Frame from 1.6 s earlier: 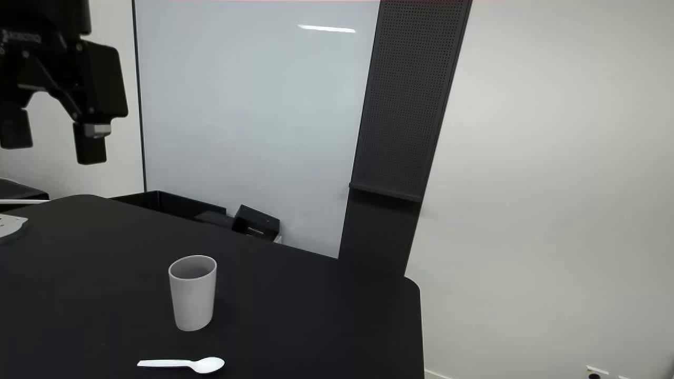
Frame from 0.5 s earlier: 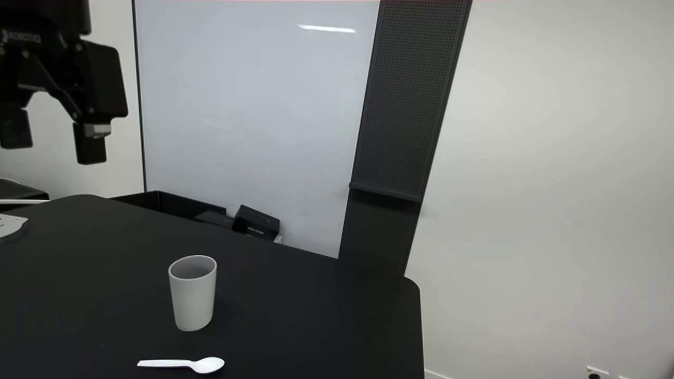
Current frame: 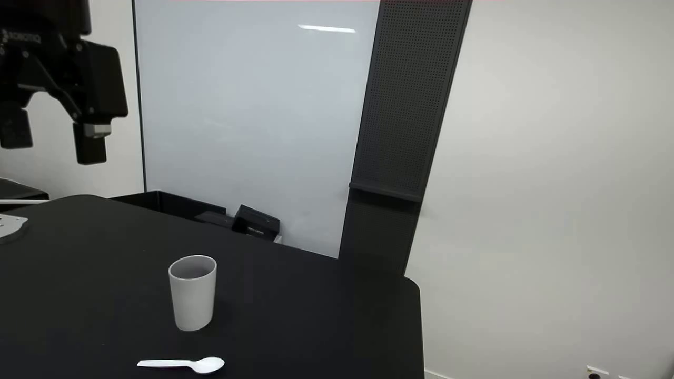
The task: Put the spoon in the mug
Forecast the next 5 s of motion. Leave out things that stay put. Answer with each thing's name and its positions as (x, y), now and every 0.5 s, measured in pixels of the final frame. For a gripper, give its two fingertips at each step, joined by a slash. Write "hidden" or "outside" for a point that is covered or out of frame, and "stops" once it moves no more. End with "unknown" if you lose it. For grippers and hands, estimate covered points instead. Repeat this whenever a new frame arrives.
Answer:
gripper: (92, 161)/(23, 147) (100, 165)/(33, 151) (158, 195)/(101, 179) (200, 237)/(150, 219) (229, 283)/(197, 258) (232, 304)/(221, 272) (225, 317)/(234, 283) (203, 317)/(223, 284) (203, 318)/(223, 284) (204, 335)/(223, 299) (194, 359)/(214, 319)

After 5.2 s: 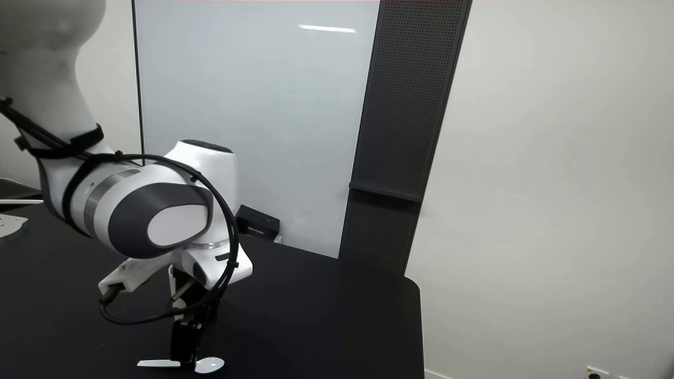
white plastic spoon: (183, 364) (183, 364) (183, 364) (185, 363) (208, 346) (226, 311) (233, 269) (241, 227) (241, 225) (234, 242) (222, 257)
gripper: (190, 367)/(209, 326) outside/(207, 342) outside/(207, 354) (202, 378)/(207, 361) (218, 369)/(223, 354) (263, 314)/(264, 302) (269, 261)/(267, 253) (263, 215)/(259, 209) (258, 214)/(256, 209) (251, 235)/(249, 230) (237, 253)/(236, 247)

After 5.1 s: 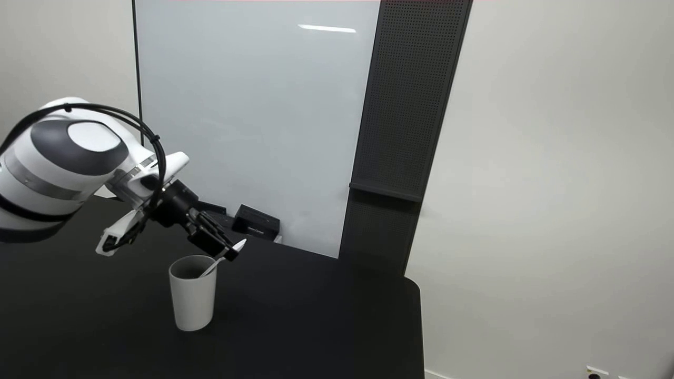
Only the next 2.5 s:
white plastic spoon: (219, 261) (205, 279) (188, 297) stops
gripper: (234, 258)/(233, 252) (227, 271)/(226, 263) (225, 266)/(223, 251) (227, 256)/(222, 244) (228, 254)/(214, 245) (223, 249)/(195, 241)

